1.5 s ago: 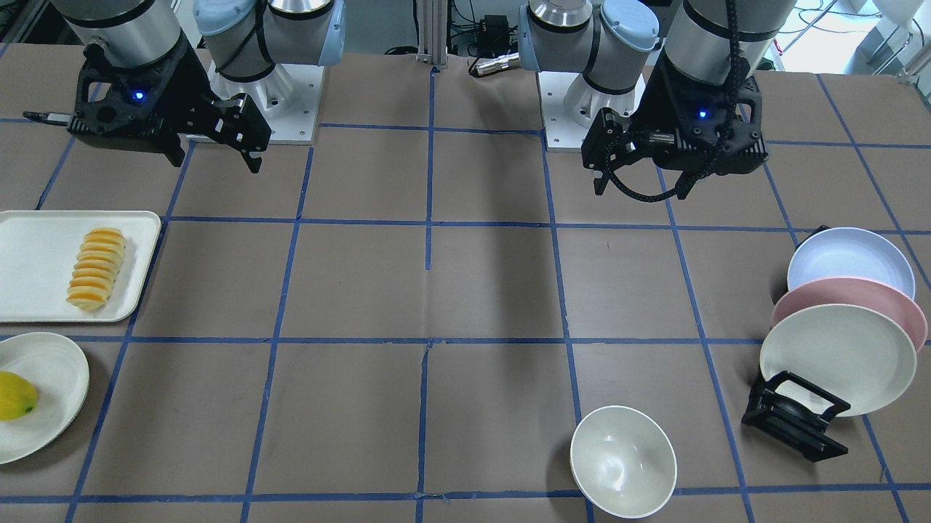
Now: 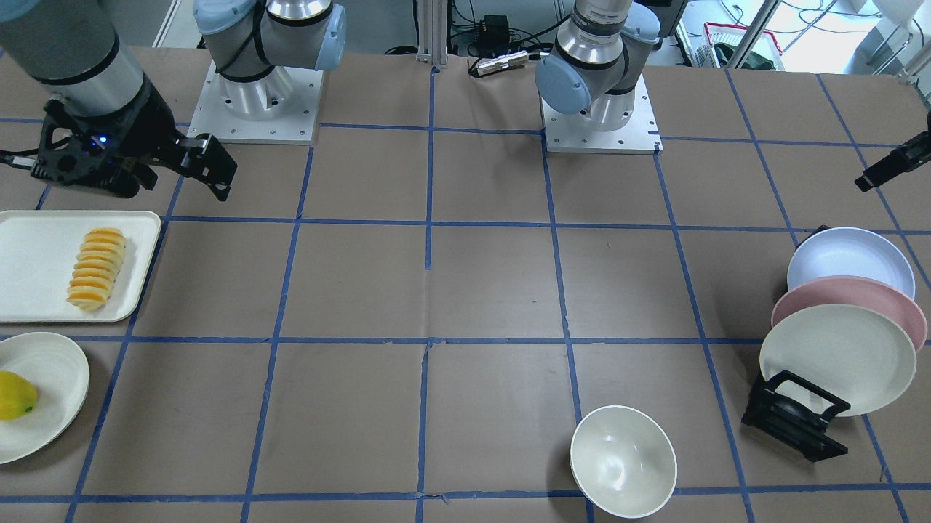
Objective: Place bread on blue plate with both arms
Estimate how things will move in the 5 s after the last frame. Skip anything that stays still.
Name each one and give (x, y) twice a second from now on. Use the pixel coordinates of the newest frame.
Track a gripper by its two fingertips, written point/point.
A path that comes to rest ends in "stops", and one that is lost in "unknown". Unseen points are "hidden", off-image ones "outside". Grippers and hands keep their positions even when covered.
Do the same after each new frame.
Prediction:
ridged yellow bread loaf: (96, 269) (96, 269) (96, 269) (96, 269) (96, 269) (95, 268) (80, 265) (66, 262) (75, 256) (127, 244) (173, 241)
blue plate: (851, 269) (851, 269) (851, 269) (851, 269) (849, 267) (847, 264) (851, 244) (856, 225) (816, 212) (699, 212) (561, 264)
robot's left gripper: (904, 162)/(859, 188) (918, 203)/(879, 229) (913, 216)/(881, 245) (903, 227)/(872, 254) (888, 240)/(873, 252) (881, 246)/(880, 247) (890, 245)/(890, 245) (909, 207)/(909, 207) (881, 153)/(881, 153) (774, 167)/(774, 167) (620, 262)/(620, 262)
robot's right gripper: (224, 195)/(157, 185) (127, 222)/(63, 213) (98, 244)/(38, 239) (107, 255)/(51, 252) (119, 261)/(67, 258) (124, 263)/(73, 261) (117, 271)/(75, 268) (84, 268)/(74, 267) (62, 258)/(50, 256) (124, 246)/(116, 244) (187, 243)/(180, 241)

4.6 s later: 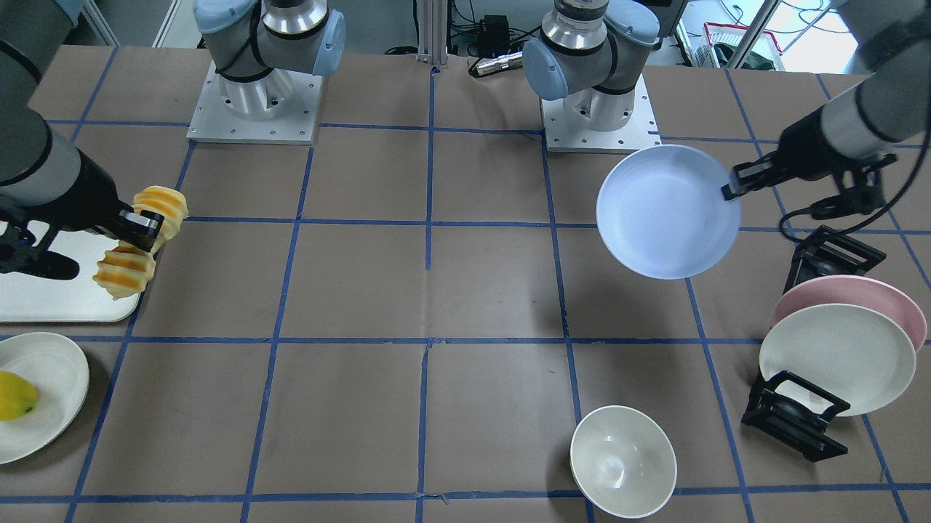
ridged yellow bread loaf: (141, 241) (185, 241) (213, 243) (276, 256) (344, 275) (380, 291) (415, 307) (434, 315) (430, 313) stops
blue plate: (668, 212) (521, 284) (456, 311) (432, 324) stops
robot's left gripper: (733, 190)/(733, 190) (580, 276)/(580, 276) (500, 298)/(500, 298) (501, 319)/(478, 320) (597, 281)/(534, 281) (655, 201)/(582, 194) (649, 196)/(577, 189) (646, 200)/(576, 192) (649, 200)/(578, 193) (652, 199)/(581, 192) (663, 201)/(592, 194)
robot's right gripper: (147, 244)/(139, 243) (195, 244)/(188, 242) (215, 244)/(208, 242) (274, 256)/(267, 254) (370, 282)/(363, 280) (432, 306)/(426, 305) (442, 309)/(436, 309) (446, 308)/(428, 306) (463, 307)/(412, 303) (427, 294)/(371, 289) (322, 261)/(256, 254)

